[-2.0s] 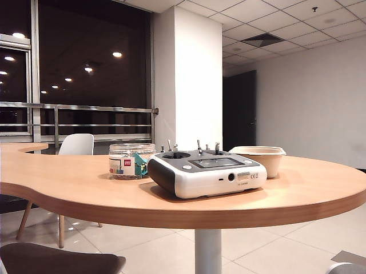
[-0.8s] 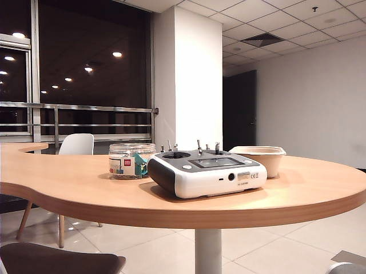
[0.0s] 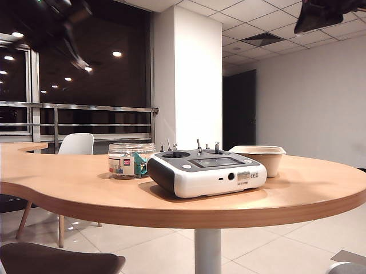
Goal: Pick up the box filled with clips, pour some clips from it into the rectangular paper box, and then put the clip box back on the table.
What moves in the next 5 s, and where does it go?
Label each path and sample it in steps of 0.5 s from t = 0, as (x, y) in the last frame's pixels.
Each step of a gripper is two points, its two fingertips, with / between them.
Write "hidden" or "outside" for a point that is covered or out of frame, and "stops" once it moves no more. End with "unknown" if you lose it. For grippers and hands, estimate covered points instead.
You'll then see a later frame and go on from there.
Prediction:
clear plastic jar of binder clips: (132, 162) (132, 162) (132, 162) (132, 162) (128, 161) (125, 160) (121, 158) (139, 122) (154, 100) (151, 102) (154, 102)
robot's left gripper: (81, 67)/(82, 67) (101, 138)/(115, 131) (109, 152)/(127, 145) (106, 162)/(124, 156) (107, 164)/(120, 159) (108, 167)/(118, 164) (109, 169)/(113, 168) (135, 127)/(137, 127) (142, 108)/(143, 108) (136, 112)/(137, 111) (140, 111)/(141, 111)
robot's right gripper: (294, 32)/(294, 32) (294, 30)/(294, 30) (293, 30)/(294, 30) (292, 31)/(292, 31) (292, 31)/(292, 31) (292, 31)/(292, 31) (292, 31)/(292, 31) (292, 31)/(292, 31) (289, 64)/(290, 64) (276, 110)/(287, 113) (270, 146)/(288, 151)

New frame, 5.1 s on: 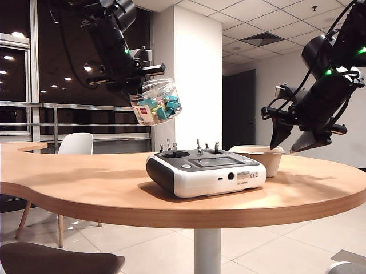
clear plastic jar of binder clips: (155, 102) (151, 95) (150, 84) (149, 85) (150, 84) (149, 83) (149, 84) (149, 84) (143, 83) stops
white and grey remote controller: (206, 172) (206, 172) (206, 172) (206, 172) (201, 171) (193, 169) (174, 165) (153, 161) (152, 161) (152, 161) (149, 161)
rectangular beige paper box: (257, 160) (257, 160) (257, 160) (257, 160) (257, 160) (257, 160) (257, 160) (257, 160) (257, 160) (247, 160) (225, 156)
robot's left gripper: (140, 111)/(141, 111) (135, 101)/(136, 101) (135, 95)/(136, 95) (135, 96)/(136, 96) (135, 94)/(136, 94) (135, 94)/(136, 94) (135, 94)/(136, 94) (133, 94)/(134, 94) (123, 95)/(124, 95) (127, 95)/(128, 95) (129, 95)/(130, 95)
robot's right gripper: (270, 148)/(289, 152) (268, 118)/(268, 119) (261, 158)/(261, 158) (249, 168)/(250, 168) (233, 193)/(233, 193) (222, 186)/(222, 186) (186, 171)/(186, 171) (172, 158)/(172, 158) (211, 109)/(213, 109) (269, 163)/(283, 168) (237, 168)/(238, 168)

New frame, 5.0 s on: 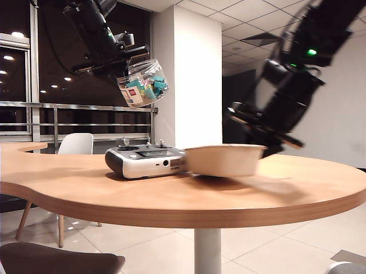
clear plastic jar of binder clips: (142, 83) (148, 83) (159, 85) (185, 99) (196, 106) (209, 113) (209, 111) (220, 113) (226, 117) (223, 117) (228, 124)
rectangular beige paper box: (224, 160) (229, 151) (231, 172) stops
robot's left gripper: (129, 95)/(130, 95) (132, 95)/(133, 95) (143, 94)/(144, 94) (175, 96)/(176, 96) (183, 104)/(184, 104) (191, 100)/(192, 101) (190, 102)/(191, 102) (209, 95)/(210, 96) (220, 95)/(221, 96) (206, 104)/(207, 104) (207, 123)/(208, 123)
robot's right gripper: (239, 168)/(239, 168) (238, 142)/(239, 142) (231, 157)/(251, 163) (264, 78)/(264, 78) (286, 73)/(287, 73) (285, 66)/(285, 66) (285, 65)/(285, 65) (283, 64)/(284, 64) (284, 66)/(284, 66) stops

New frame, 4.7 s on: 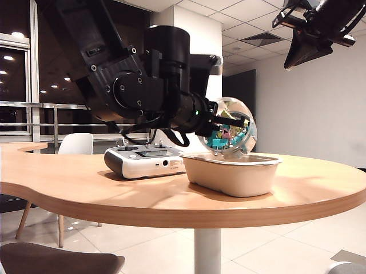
clear plastic jar of binder clips: (227, 126) (228, 123) (231, 123) (232, 117) (225, 93) (237, 114) (230, 112) (222, 111) (235, 116) (237, 124) (235, 110)
robot's left gripper: (207, 117)/(208, 117) (207, 125)/(208, 125) (206, 112)/(208, 112) (234, 99)/(235, 101) (218, 79)/(219, 81) (219, 108)/(221, 108) (218, 115)/(220, 115) (206, 111)/(207, 111) (219, 122)/(220, 122) (218, 110)/(219, 111) (220, 83)/(221, 84)

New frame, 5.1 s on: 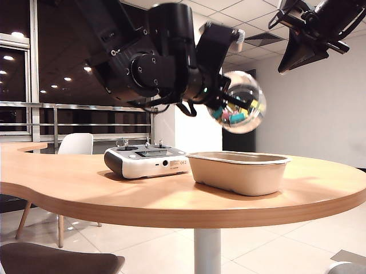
clear plastic jar of binder clips: (236, 102) (236, 105) (242, 115) (244, 114) (234, 119) (232, 125) (237, 106) (233, 117) (231, 97) (221, 104) (186, 102)
robot's left gripper: (220, 88)/(221, 89) (224, 99)/(226, 99) (221, 114)/(222, 114) (225, 126)/(226, 125) (218, 110)/(219, 111) (228, 94)/(228, 95) (234, 76)/(235, 78) (218, 116)/(219, 117) (215, 94)/(216, 94) (206, 107)/(207, 107) (171, 117)/(173, 117)

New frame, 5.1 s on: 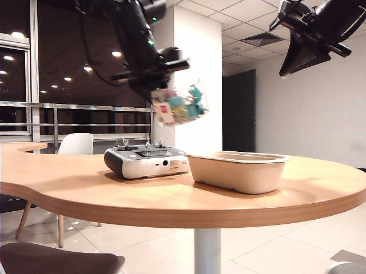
clear plastic jar of binder clips: (180, 101) (120, 102) (79, 127) (82, 157) (84, 161) stops
robot's left gripper: (166, 115)/(167, 115) (102, 111)/(104, 111) (60, 133)/(61, 133) (61, 160)/(69, 160) (57, 142)/(71, 143) (78, 20)/(79, 20) outside outside outside outside outside
robot's right gripper: (279, 75)/(279, 75) (278, 75)/(278, 75) (278, 75)/(278, 75) (278, 75)/(278, 75) (277, 73)/(277, 73) outside outside outside outside outside outside

